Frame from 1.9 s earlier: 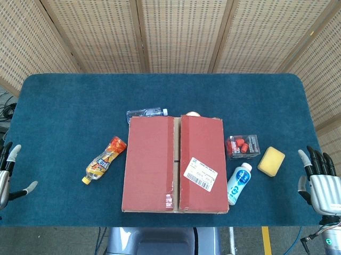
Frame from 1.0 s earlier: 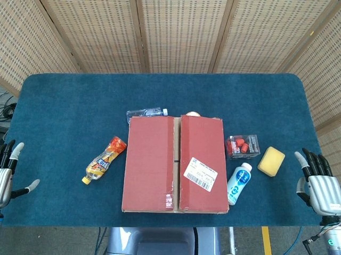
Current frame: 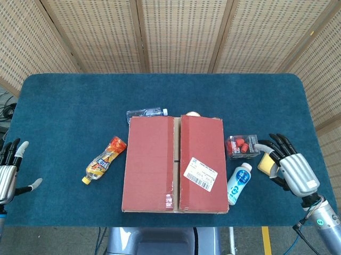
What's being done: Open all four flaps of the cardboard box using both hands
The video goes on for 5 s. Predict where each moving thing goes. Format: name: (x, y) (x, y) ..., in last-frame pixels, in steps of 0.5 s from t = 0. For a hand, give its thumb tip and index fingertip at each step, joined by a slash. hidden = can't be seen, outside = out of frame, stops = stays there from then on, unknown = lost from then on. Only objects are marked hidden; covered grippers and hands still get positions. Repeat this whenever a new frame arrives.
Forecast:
right hand: (277, 165)/(255, 146) (231, 161)/(207, 154) (202, 162)/(180, 159) (199, 162)/(177, 159) (196, 162)/(175, 160) (194, 163)/(174, 161) (193, 163)/(175, 162) (195, 162)/(180, 162) (201, 158)/(188, 158) (214, 149)/(202, 147) (242, 138)/(229, 135)

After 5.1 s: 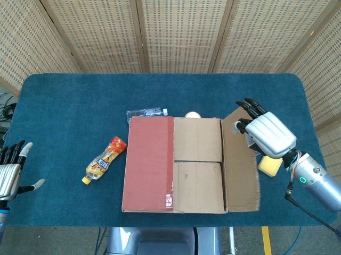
left hand: (44, 180)/(31, 143) (42, 176)/(30, 139) (55, 168)/(60, 133) (82, 171)/(96, 137) (114, 176)/(134, 149) (145, 173)/(162, 157) (168, 173)/(180, 164) (175, 172)/(181, 166) (170, 168)/(174, 163) (159, 162)/(162, 157) (136, 159)/(140, 153)
right hand: (247, 136)/(235, 132) (266, 135)/(254, 133) (271, 139)/(254, 126) (279, 149)/(265, 129) (285, 158)/(273, 137) (280, 159)/(267, 138) (279, 160)/(267, 139) (280, 160)/(268, 139) (279, 159)/(267, 138) (277, 157)/(265, 137) (274, 157)/(261, 137)

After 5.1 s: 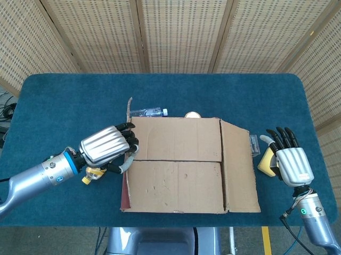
left hand: (132, 159)/(136, 152) (107, 159)/(111, 150) (98, 166)/(103, 149) (109, 161)/(116, 131) (125, 158)/(136, 127) (132, 160)/(149, 132) (136, 164)/(154, 134) (139, 161)/(154, 129) (137, 151)/(151, 116) (133, 131)/(144, 91) (130, 103)/(138, 66)
right hand: (274, 157)/(261, 137) (270, 158)/(255, 138) (268, 159)/(254, 139) (268, 159)/(254, 139) (271, 158)/(258, 138) (274, 157)/(261, 137) (277, 157)/(264, 138) (279, 158)/(267, 138) stops

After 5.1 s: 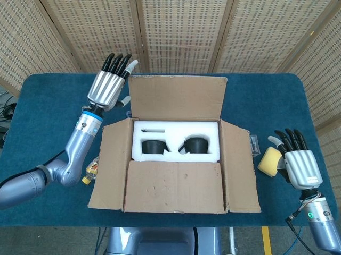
left hand: (129, 98)/(137, 62) (131, 107)/(136, 74) (137, 133)/(138, 113) (142, 153)/(142, 135) (147, 167)/(147, 149) (154, 176)/(152, 156) (156, 180)/(154, 161) (153, 179)/(154, 161) (150, 183)/(155, 166) (144, 196)/(158, 182) (133, 217)/(153, 208)

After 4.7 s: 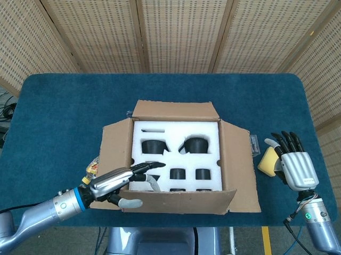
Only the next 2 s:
left hand: (142, 203)/(158, 191) (127, 226)/(150, 220) (120, 228)/(145, 220) (107, 201)/(121, 184) (94, 178)/(99, 155)

